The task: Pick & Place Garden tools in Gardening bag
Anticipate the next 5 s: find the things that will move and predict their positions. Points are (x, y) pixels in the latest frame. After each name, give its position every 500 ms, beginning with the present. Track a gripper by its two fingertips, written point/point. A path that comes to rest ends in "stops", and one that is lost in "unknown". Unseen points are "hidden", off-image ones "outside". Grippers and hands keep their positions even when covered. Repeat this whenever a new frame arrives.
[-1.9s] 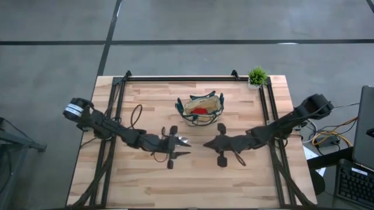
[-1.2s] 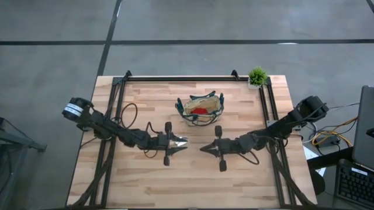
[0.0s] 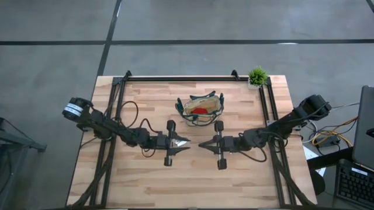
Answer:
slim garden tool with wooden handle: (179, 147) (179, 147) (179, 147) (184, 146) (193, 144) (199, 143) (200, 143) (199, 143) (198, 143) (198, 138) (200, 128)
robot's left gripper: (190, 141)/(190, 148) (191, 140)/(191, 146) (195, 139)/(195, 146) (196, 143)/(195, 143) (196, 144)/(196, 144) (199, 142)/(199, 142) (198, 144)/(198, 145) (197, 145)/(197, 145) (197, 145)/(197, 145) (195, 133)/(195, 136) (194, 130)/(195, 133)
robot's right gripper: (199, 145)/(199, 145) (199, 145)/(199, 145) (198, 143)/(198, 143) (198, 143)/(198, 143) (199, 144)/(199, 143) (205, 144)/(205, 139) (203, 144)/(203, 139) (197, 146)/(197, 141) (198, 144)/(198, 144) (200, 139)/(200, 139) (202, 127)/(202, 127)

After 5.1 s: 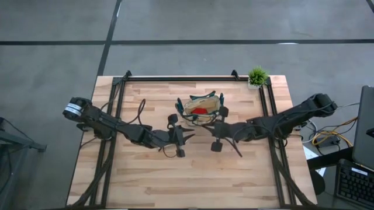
small metal trowel with wooden handle: (176, 142) (176, 142) (176, 142) (176, 142) (176, 142) (176, 142) (176, 142) (177, 142) (180, 145) (186, 149) (188, 161)
slim garden tool with wooden handle: (200, 126) (199, 120) (198, 117) (199, 119) stops
robot's left gripper: (194, 130)/(195, 134) (194, 130)/(195, 134) (194, 130)/(194, 134) (193, 130)/(194, 134) (191, 131)/(192, 134) (179, 129)/(180, 133) (170, 139)/(172, 144) (169, 141)/(170, 146) (172, 144)/(172, 146) (180, 149)/(180, 152) (185, 164)/(183, 166)
robot's right gripper: (202, 125)/(202, 125) (202, 118)/(202, 118) (204, 114)/(204, 114) (204, 116)/(204, 116) (204, 118)/(205, 115) (203, 122)/(206, 115) (205, 126)/(207, 119) (205, 126)/(207, 119) (204, 130)/(206, 123) (205, 142)/(205, 134) (210, 157)/(207, 148)

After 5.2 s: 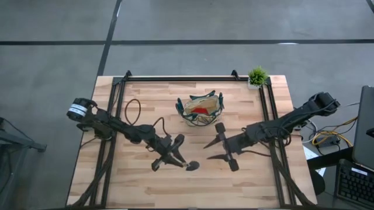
small metal trowel with wooden handle: (189, 166) (189, 166) (189, 167) (191, 167) (199, 157) (214, 131) (224, 119) (224, 113) (221, 112) (217, 112) (215, 113)
robot's right gripper: (208, 158)/(205, 149) (198, 169)/(194, 160) (195, 171)/(193, 168) (195, 168)/(195, 168) (195, 157)/(195, 157) (210, 131)/(210, 131) (226, 117)/(226, 117) (226, 111)/(226, 111) (222, 110)/(222, 110) (218, 111)/(218, 111) (218, 111)/(218, 111)

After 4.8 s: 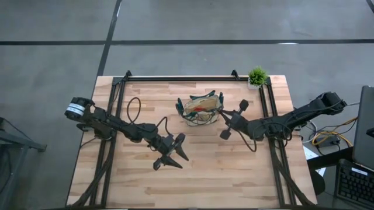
small metal trowel with wooden handle: (215, 112) (214, 116) (212, 121) (208, 118) (205, 116) (202, 117) (204, 118) stops
robot's left gripper: (188, 161)/(183, 168) (188, 161)/(183, 168) (188, 161)/(183, 168) (188, 161)/(183, 168) (189, 161)/(183, 168) (189, 160)/(183, 168) (190, 158)/(186, 164) (185, 149)/(185, 149) (167, 139)/(167, 139) (156, 130)/(156, 130) (152, 132)/(152, 132)
robot's right gripper: (218, 110)/(218, 110) (219, 112)/(219, 112) (212, 121)/(212, 121) (208, 115)/(208, 115) (207, 113)/(207, 113) (205, 115)/(205, 115) (205, 116)/(207, 111) (213, 123)/(214, 122) (224, 128)/(224, 128) (233, 128)/(233, 127) (232, 129)/(232, 129)

